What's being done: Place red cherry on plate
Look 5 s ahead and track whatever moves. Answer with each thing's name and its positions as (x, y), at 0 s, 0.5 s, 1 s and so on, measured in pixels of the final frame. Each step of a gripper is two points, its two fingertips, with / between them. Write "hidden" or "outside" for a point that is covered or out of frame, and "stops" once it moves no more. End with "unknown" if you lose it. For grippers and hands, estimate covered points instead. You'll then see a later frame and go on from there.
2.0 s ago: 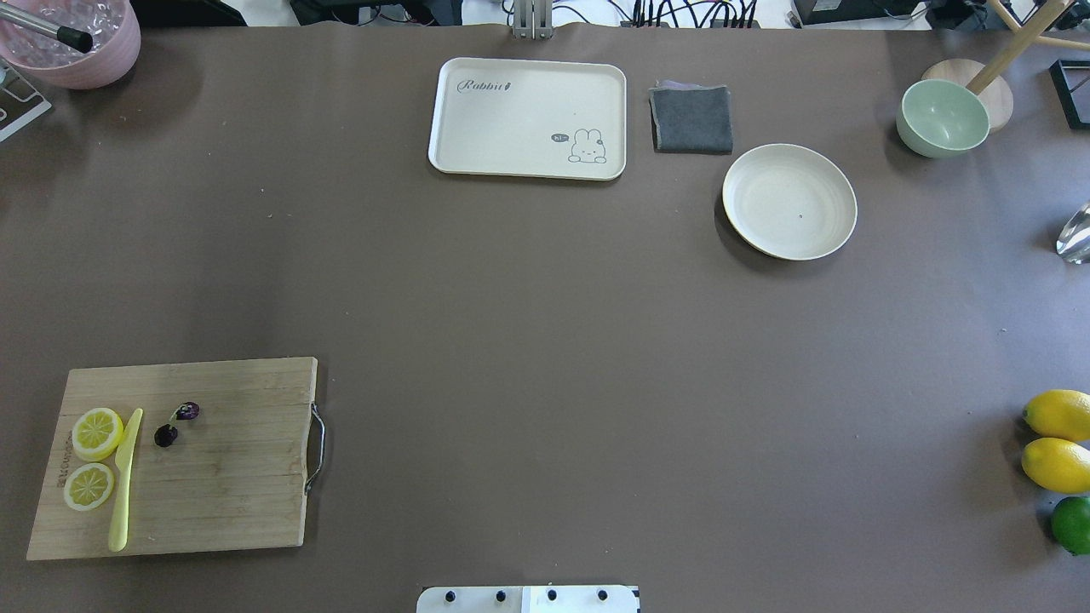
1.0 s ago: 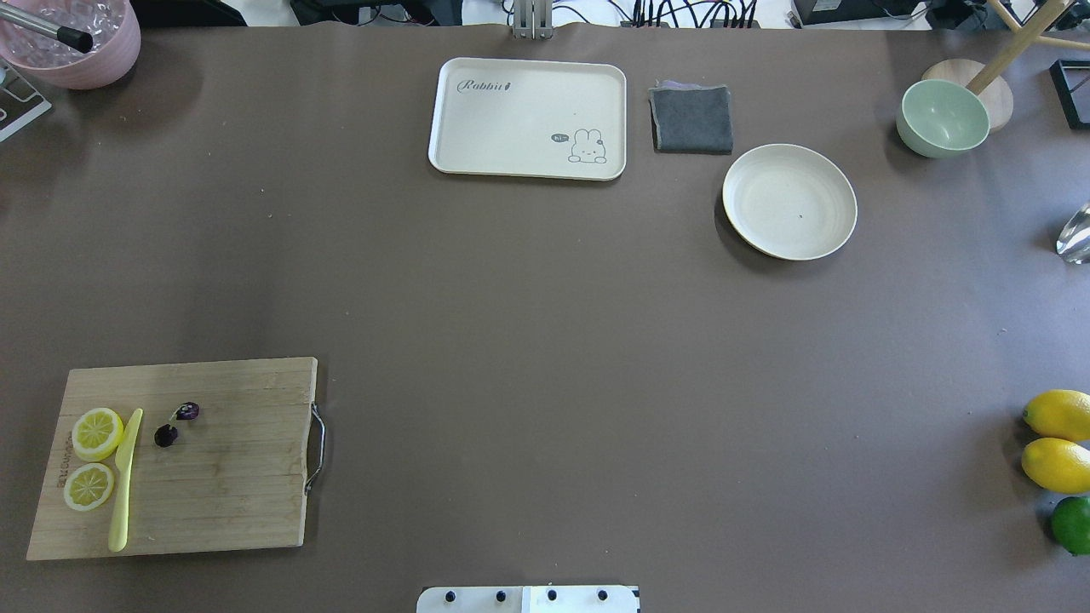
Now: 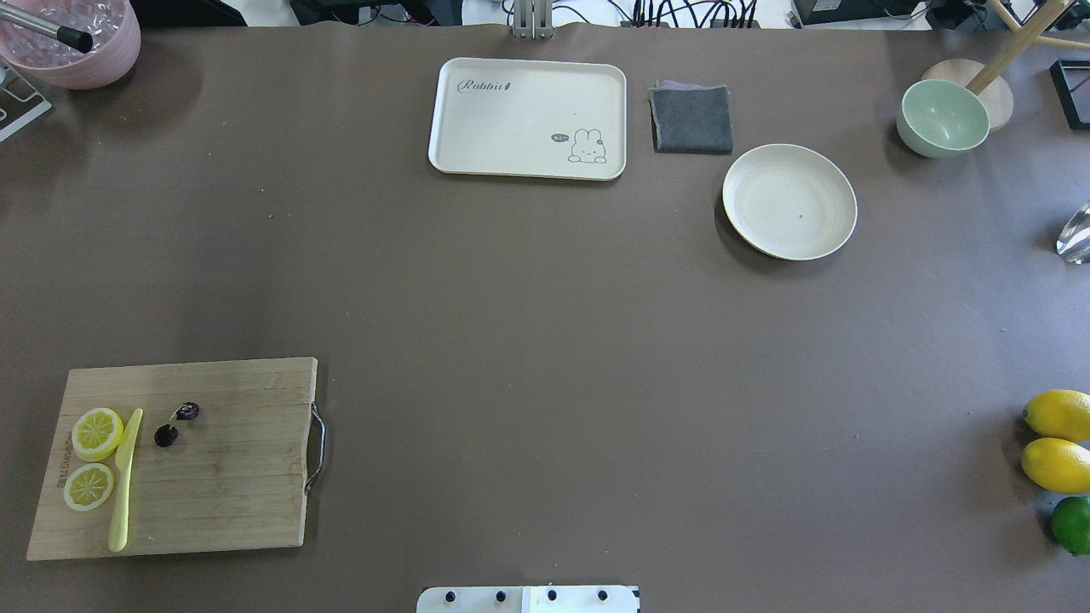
robot's right gripper: outside outside outside outside outside outside (1055, 173)/outside (901, 173)/(958, 165) (833, 192)/(890, 188) (832, 205)/(887, 201) (826, 213)/(862, 211)

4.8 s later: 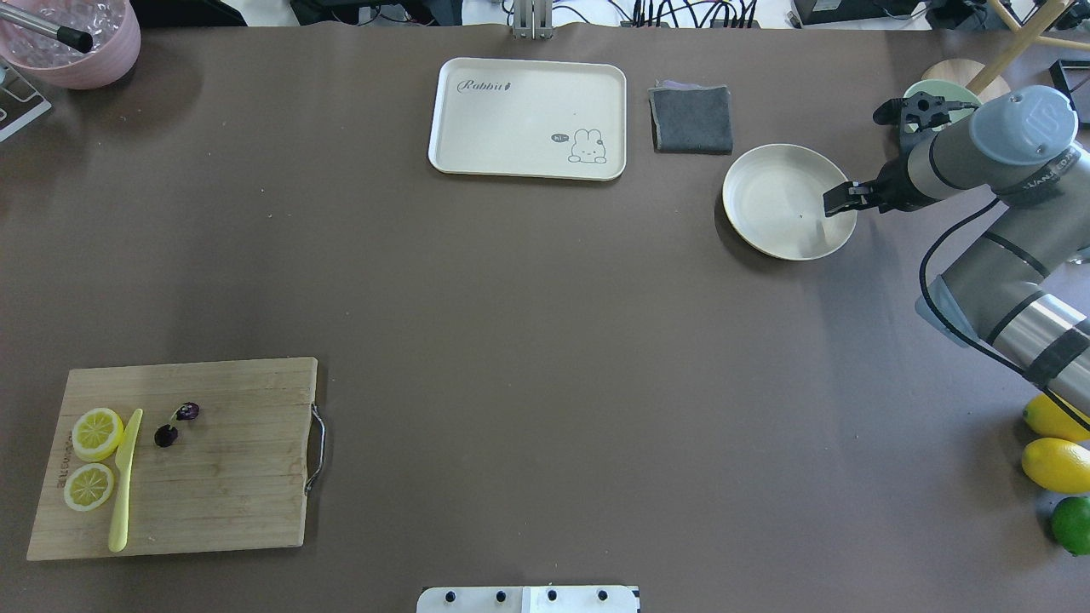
round white plate: (789, 201) (781, 207) (765, 205) (752, 191) (718, 182) (634, 199) (533, 254) (511, 296) (509, 306) stops
robot's left gripper: outside outside outside outside outside outside outside outside outside outside outside/(5, 236)
robot's right gripper: (829, 209)/(880, 205) (828, 213)/(844, 212) (829, 196)/(832, 196) (820, 186)/(823, 186) (801, 159)/(804, 160) (701, 181)/(703, 182) (602, 241)/(604, 241) (579, 281)/(581, 281) (569, 276)/(599, 279) (601, 209)/(657, 220) (716, 142)/(770, 156)

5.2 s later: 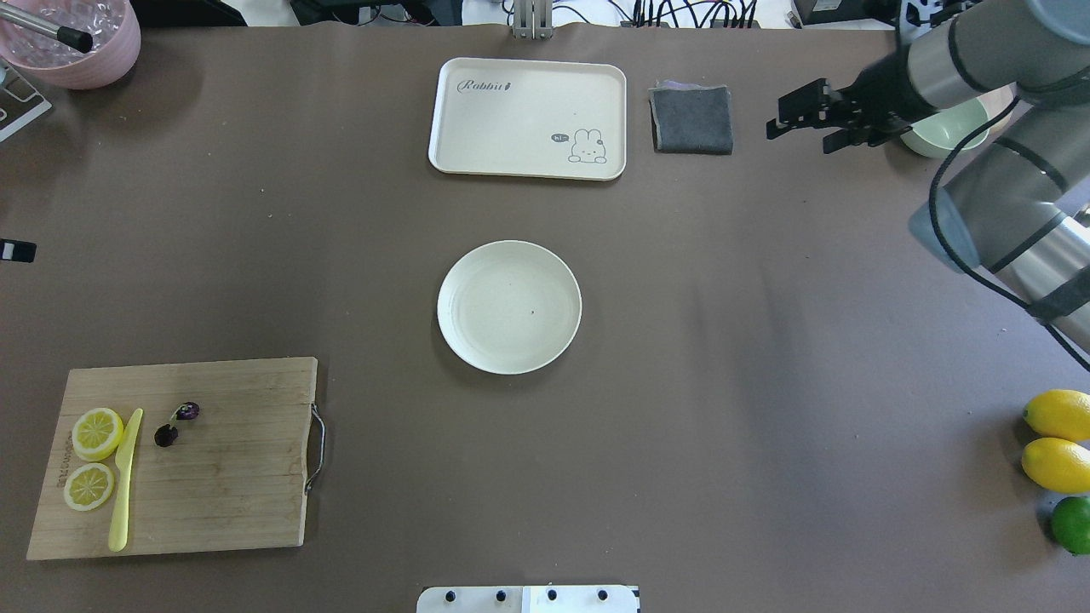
pair of dark red cherries: (175, 424) (175, 424) (175, 424) (175, 424) (175, 424) (175, 424) (175, 424) (181, 422) (187, 387) (296, 315) (432, 302)
robot's left gripper: outside/(34, 256) (69, 308)/(125, 329) (124, 357)/(183, 382) (145, 385)/(196, 411) (155, 395)/(196, 416) (169, 406)/(190, 417) (173, 412)/(192, 422) (179, 423)/(180, 424) (175, 384)/(176, 385) (273, 308)/(274, 308) (445, 288)/(446, 288)
robot's right gripper: (770, 133)/(822, 146) (854, 139)/(906, 150) (864, 142)/(915, 153) (865, 143)/(917, 153) stops

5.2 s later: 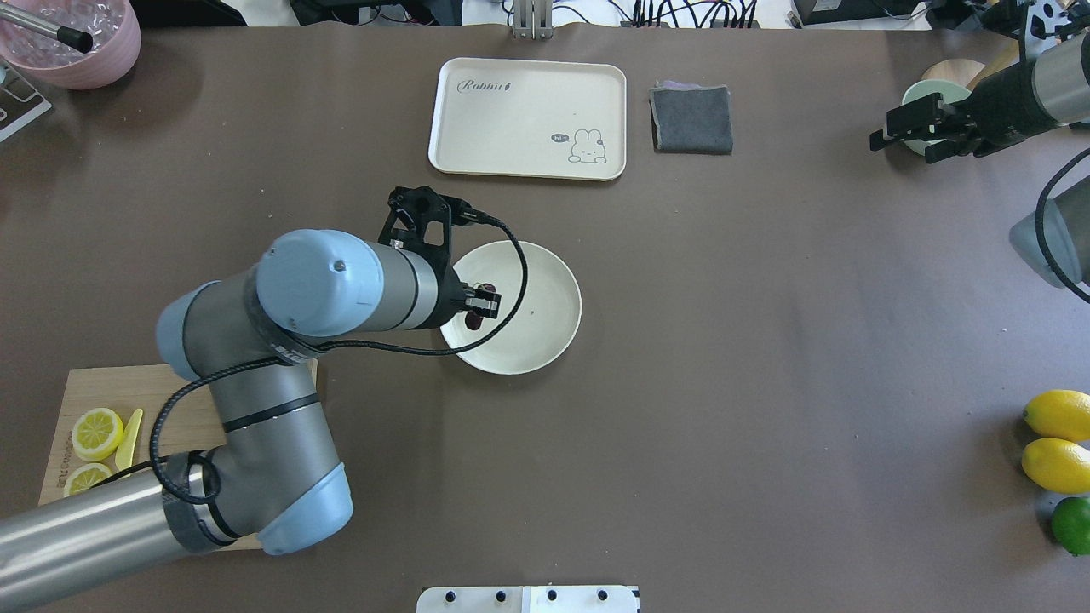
pair of dark red cherries: (480, 305) (501, 318) (515, 327) stops
robot's left gripper: (475, 298)/(476, 299) (510, 314)/(511, 315) (500, 305)/(518, 310) (441, 244)/(506, 259) (324, 130)/(391, 143) (243, 105)/(309, 114) (132, 112)/(199, 120) outside outside outside outside
robot's right gripper: (873, 143)/(925, 154) (872, 142)/(924, 154) (871, 143)/(923, 154) (886, 153)/(937, 164) (956, 170)/(1011, 175) (1085, 182)/outside outside outside stops

